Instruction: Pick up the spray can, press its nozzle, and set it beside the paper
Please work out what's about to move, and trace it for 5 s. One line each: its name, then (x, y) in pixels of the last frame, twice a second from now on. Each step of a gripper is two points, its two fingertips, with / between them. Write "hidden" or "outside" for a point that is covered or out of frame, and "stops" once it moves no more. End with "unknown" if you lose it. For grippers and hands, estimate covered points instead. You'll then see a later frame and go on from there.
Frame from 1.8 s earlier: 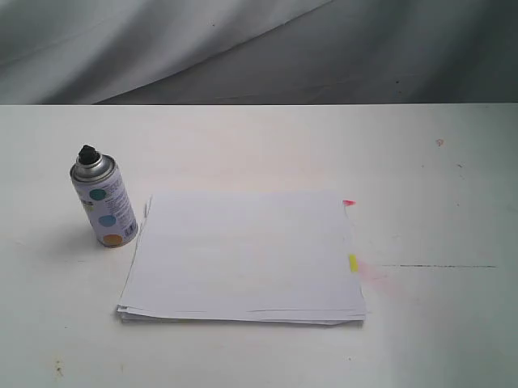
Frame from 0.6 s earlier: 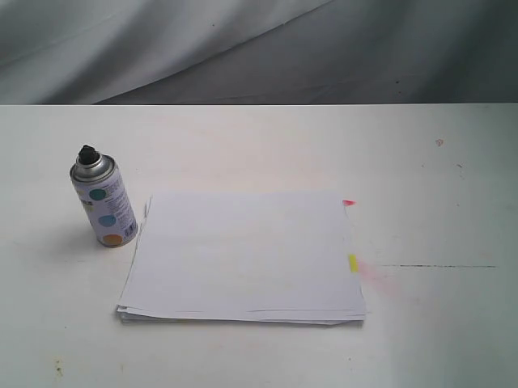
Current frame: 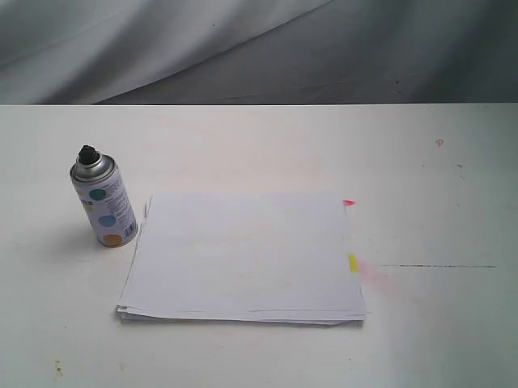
robot's left gripper: outside (66, 221)/(66, 221) (77, 240)/(77, 240) (95, 237)/(114, 239) (71, 235)/(139, 239) (79, 211)/(147, 216) (69, 212)/(138, 217) (75, 211)/(142, 218) (91, 202)/(155, 208) (72, 201)/(136, 206) (73, 196)/(137, 200)

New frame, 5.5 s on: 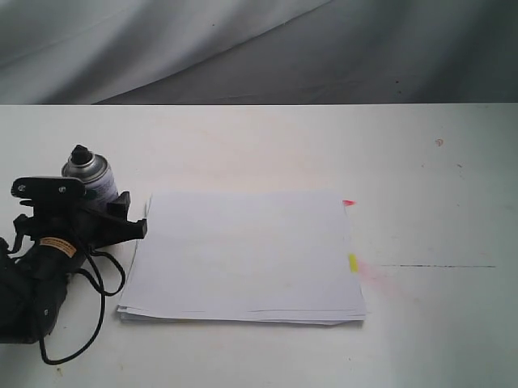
spray can with colored dots: (96, 198) (99, 168) (101, 138) (124, 142) (162, 168) (169, 177) (176, 186) stops
robot's left gripper: (85, 196)/(128, 197) (82, 150)/(128, 155) (58, 115)/(117, 136) (106, 153)/(153, 185) (137, 152)/(173, 190) (150, 155)/(180, 194) (162, 166)/(187, 202) (158, 164)/(183, 200) stops
robot's right gripper: outside outside outside outside outside outside outside outside outside outside (423, 35)/(423, 35)

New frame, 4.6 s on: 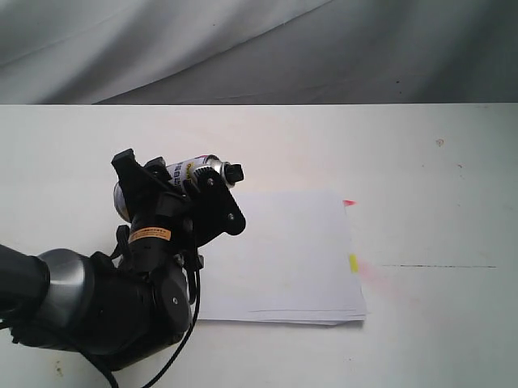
robot's right gripper: outside (392, 43)/(392, 43) (341, 102)/(341, 102) (290, 154)/(290, 154) (269, 166)/(269, 166) (243, 168)/(243, 168) (248, 167)/(248, 167) (246, 169)/(246, 169) (242, 169)/(242, 169) (238, 183)/(238, 183) (236, 180)/(236, 180)

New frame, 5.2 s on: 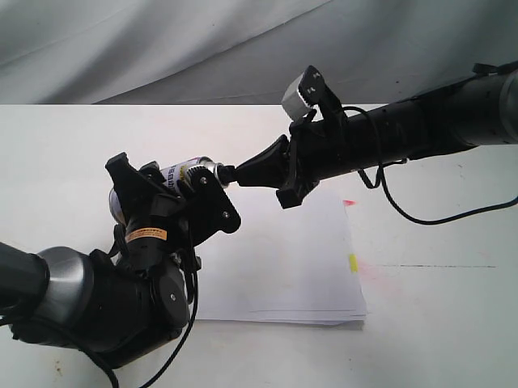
spray can with colored dots: (167, 188) (163, 188) (159, 189) (171, 187) (165, 177) (115, 122) (76, 121) (76, 170) (89, 195) (88, 203) (91, 207)
robot's left gripper: (154, 168)/(179, 204) (152, 168)/(178, 204) (151, 168)/(177, 204) (162, 163)/(186, 200) (162, 164)/(188, 200) (102, 114)/(152, 134) (47, 104)/(100, 108) (68, 167)/(114, 170) (75, 189)/(119, 188) (75, 201)/(119, 199) (77, 204)/(121, 202)
robot's right gripper: (235, 178)/(235, 178) (230, 178)/(230, 178) (225, 180)/(225, 180) (257, 158)/(257, 158) (272, 160)/(272, 160) (289, 125)/(289, 125) (309, 60)/(309, 60) (308, 45)/(308, 45) (312, 46)/(312, 46) stops

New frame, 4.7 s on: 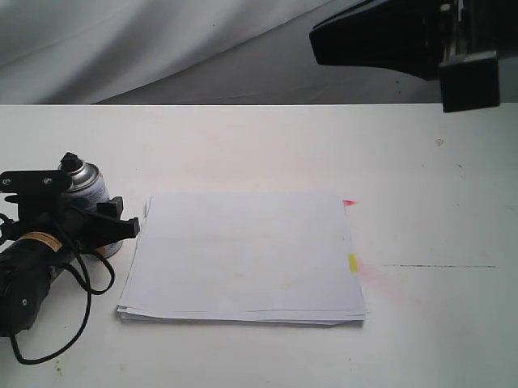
robot's left gripper: (77, 204)/(121, 202) (77, 204)/(121, 202) (65, 190)/(136, 192) outside/(69, 95) outside outside outside outside outside outside outside
robot's right gripper: (313, 46)/(313, 46) (313, 47)/(313, 47) (313, 46)/(313, 46) outside outside outside outside outside outside outside outside

